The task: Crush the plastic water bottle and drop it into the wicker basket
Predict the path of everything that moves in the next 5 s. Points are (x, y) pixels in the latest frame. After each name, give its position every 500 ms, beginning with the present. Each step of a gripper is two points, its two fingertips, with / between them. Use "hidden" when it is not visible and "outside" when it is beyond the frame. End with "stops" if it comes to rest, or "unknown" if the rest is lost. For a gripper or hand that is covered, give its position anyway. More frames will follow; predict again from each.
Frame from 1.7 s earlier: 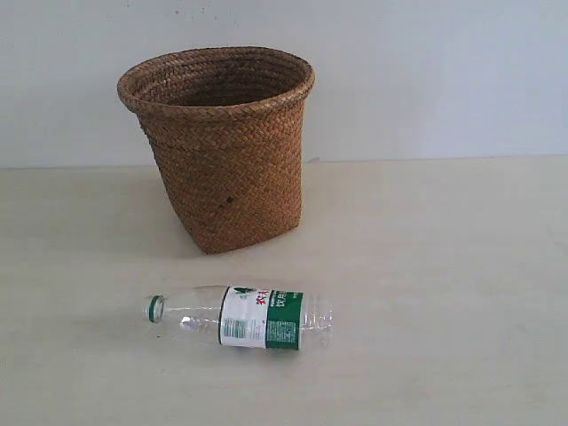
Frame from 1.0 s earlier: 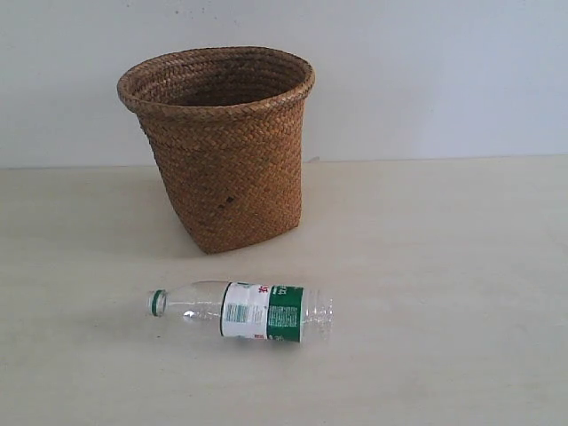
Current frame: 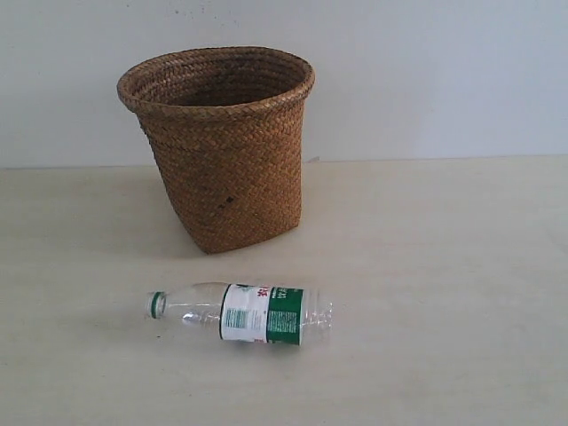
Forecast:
clear plastic water bottle: (244, 313) (243, 315) (243, 315) (244, 314) (244, 314) (244, 314) (244, 314) (244, 318) (244, 328) (243, 334) (246, 332)
left gripper: outside outside outside (154, 323)/(134, 306) (155, 322)/(136, 307) (155, 321)/(139, 308) (161, 332)/(146, 316) (168, 338)/(156, 318) (164, 350)/(160, 322) (162, 364)/(166, 330) (160, 369)/(165, 333)

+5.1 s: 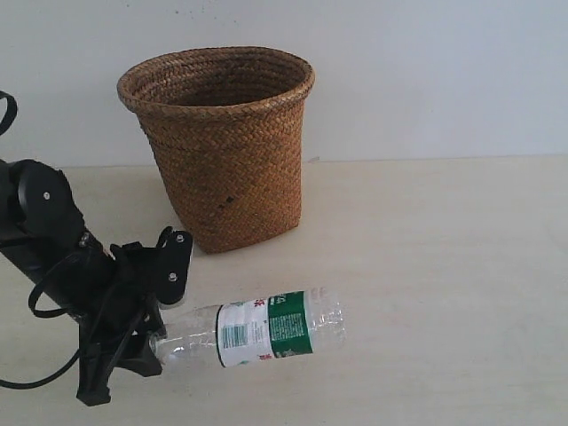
left gripper: (160, 370)/(164, 334) (161, 367)/(165, 331) (162, 364)/(165, 328) (161, 365)/(165, 329) (161, 366)/(164, 330) (161, 367)/(164, 331) (161, 366)/(164, 330) (159, 363)/(162, 328) (157, 360)/(160, 325) stops
right gripper: outside outside outside outside outside (228, 272)/(231, 263) (224, 295)/(227, 287) (224, 310)/(227, 302) (222, 317)/(225, 310) (220, 322)/(223, 315) (219, 323)/(223, 316)

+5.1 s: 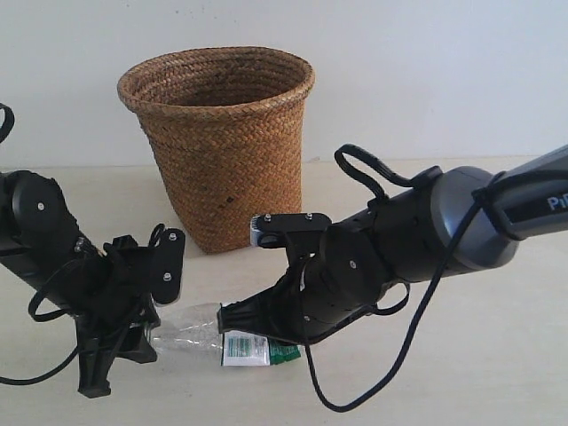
clear plastic water bottle: (240, 338) (247, 337) (247, 338) (245, 343) (244, 348) (244, 351) (243, 356) (243, 355) (244, 349) (245, 344) (246, 341)
left gripper: (156, 359)/(159, 324) (162, 363)/(166, 328) (162, 363)/(166, 328) (160, 365)/(164, 329) (160, 366)/(163, 330) (160, 368)/(164, 332) (159, 372)/(163, 336) (159, 372)/(163, 336) (160, 370)/(164, 334) stops
right gripper: (219, 322)/(223, 315) (217, 296)/(220, 288) (197, 303)/(201, 295) (198, 318)/(202, 311) (196, 326)/(200, 319) (195, 326)/(199, 319) (192, 329)/(196, 321) (192, 329)/(196, 321) (205, 313)/(208, 305) (263, 248)/(266, 238) (322, 214)/(325, 205)

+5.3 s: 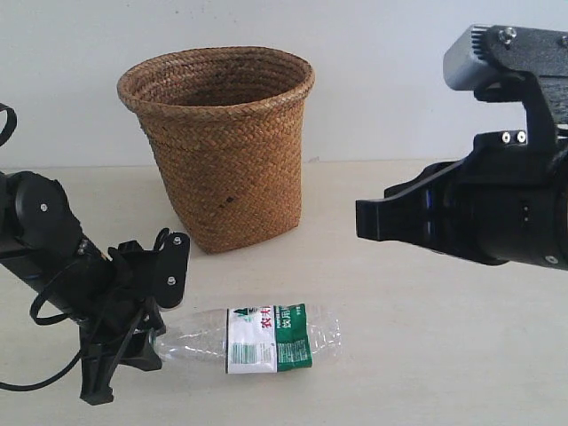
clear plastic water bottle: (246, 340) (246, 338) (246, 337) (247, 334) (248, 328) (250, 323) (252, 284) (248, 255) (221, 255) (199, 193) (190, 138)
left gripper: (161, 366)/(164, 330) (161, 364)/(165, 329) (162, 363)/(165, 328) (162, 360)/(165, 325) (162, 356)/(165, 320) (162, 351)/(165, 315) (157, 324)/(157, 286) (142, 306)/(141, 265) (112, 299)/(112, 258) (91, 236)/(88, 194) (84, 190)/(76, 147)

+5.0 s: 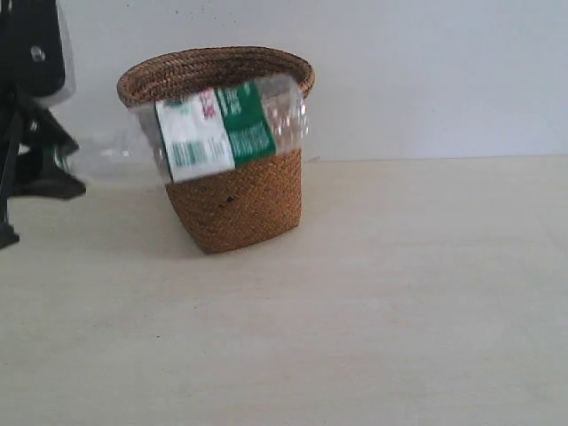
left gripper: (84, 190)/(76, 147) (82, 186)/(73, 143) (81, 182)/(69, 138) (89, 229)/(80, 193) (104, 311)/(101, 286) (114, 384)/(116, 367) (109, 415)/(109, 395) (109, 414)/(109, 394) (111, 416)/(111, 396) (112, 416)/(112, 397) outside

